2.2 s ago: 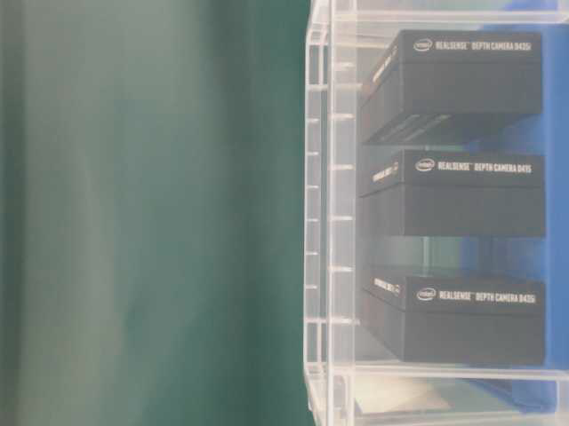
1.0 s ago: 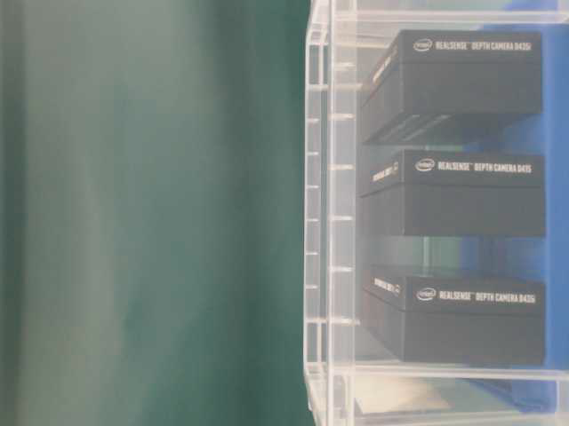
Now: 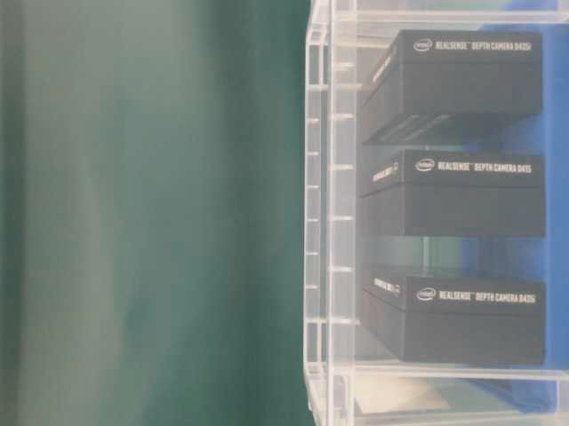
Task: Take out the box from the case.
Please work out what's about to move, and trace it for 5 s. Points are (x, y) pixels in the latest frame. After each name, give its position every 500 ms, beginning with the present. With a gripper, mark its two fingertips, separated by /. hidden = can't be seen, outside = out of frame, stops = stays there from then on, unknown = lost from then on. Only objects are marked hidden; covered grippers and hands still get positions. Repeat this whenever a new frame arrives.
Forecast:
robot's right gripper: outside outside outside outside (256, 65)/outside (274, 162)/(286, 62) (272, 247)/(288, 148) (279, 249)/(291, 149) (279, 250)/(292, 150) (281, 252)/(294, 152) (280, 255)/(294, 154)

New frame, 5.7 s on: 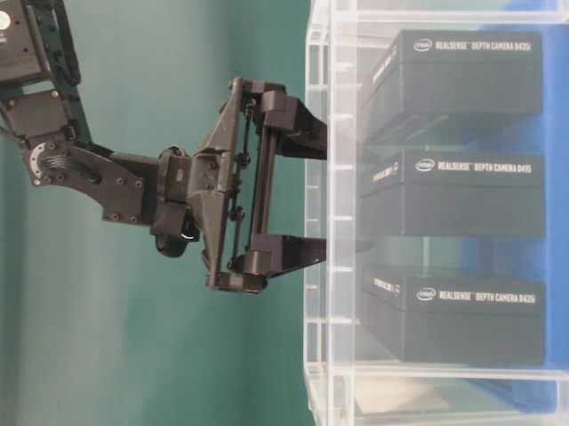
black RealSense D415 box: (455, 193) (455, 193) (455, 193) (455, 191) (455, 189) (447, 184) (394, 180) (319, 181) (249, 177) (214, 176) (205, 175)
robot's right gripper: (356, 258)/(368, 156) (377, 258)/(387, 158) (398, 251)/(405, 151) (403, 253)/(411, 153) (405, 238)/(411, 167) (399, 232)/(403, 161) (351, 226)/(354, 155) (270, 227)/(276, 155) (206, 222)/(212, 149) (160, 220)/(168, 146) (160, 220)/(167, 145)

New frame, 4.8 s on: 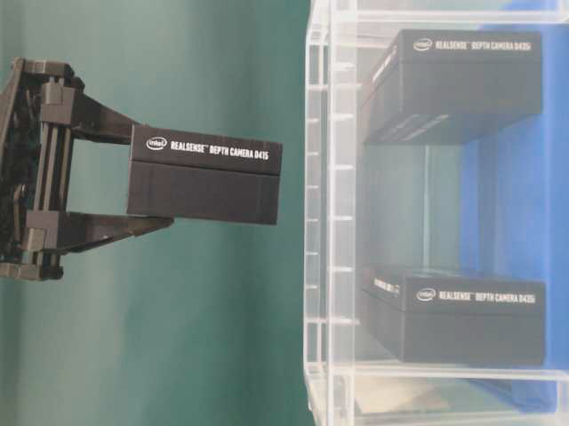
black RealSense D415 box: (205, 175) (205, 175) (206, 174) (204, 174) (198, 173) (176, 157) (148, 125) (216, 129) (452, 140) (527, 144) (532, 154)
robot's right gripper: (160, 220)/(167, 145) (160, 220)/(167, 145) (160, 220)/(167, 145) (161, 219)/(167, 145) (153, 223)/(159, 142) (125, 234)/(134, 130) (86, 221)/(100, 86) (155, 233)/(162, 99) (379, 239)/(381, 105) (548, 227)/(556, 93) outside

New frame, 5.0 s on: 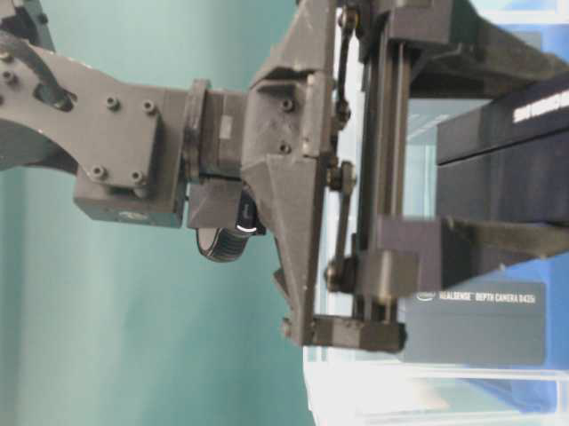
black RealSense D415 box: (532, 153) (537, 173) stops
robot's right gripper: outside outside (512, 251)/(527, 61) (279, 262)/(299, 84) (266, 250)/(280, 78) (227, 86)/outside outside outside outside outside outside

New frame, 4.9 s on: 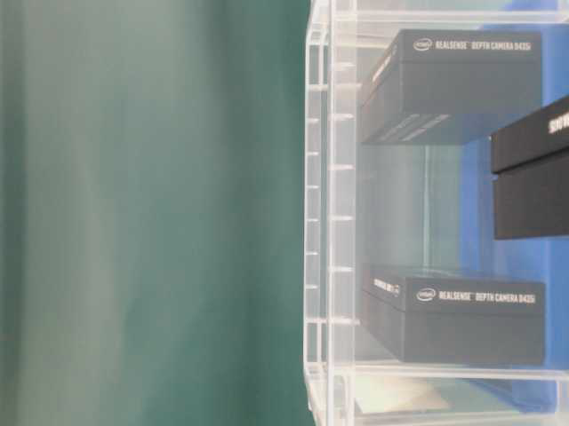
robot's left gripper: outside outside (209, 401)/(191, 305) (209, 348)/(195, 250) (208, 349)/(195, 252) (208, 349)/(195, 252) (224, 351)/(212, 254) (274, 354)/(265, 259) (324, 349)/(319, 255) (372, 349)/(369, 256) (394, 351)/(391, 260)

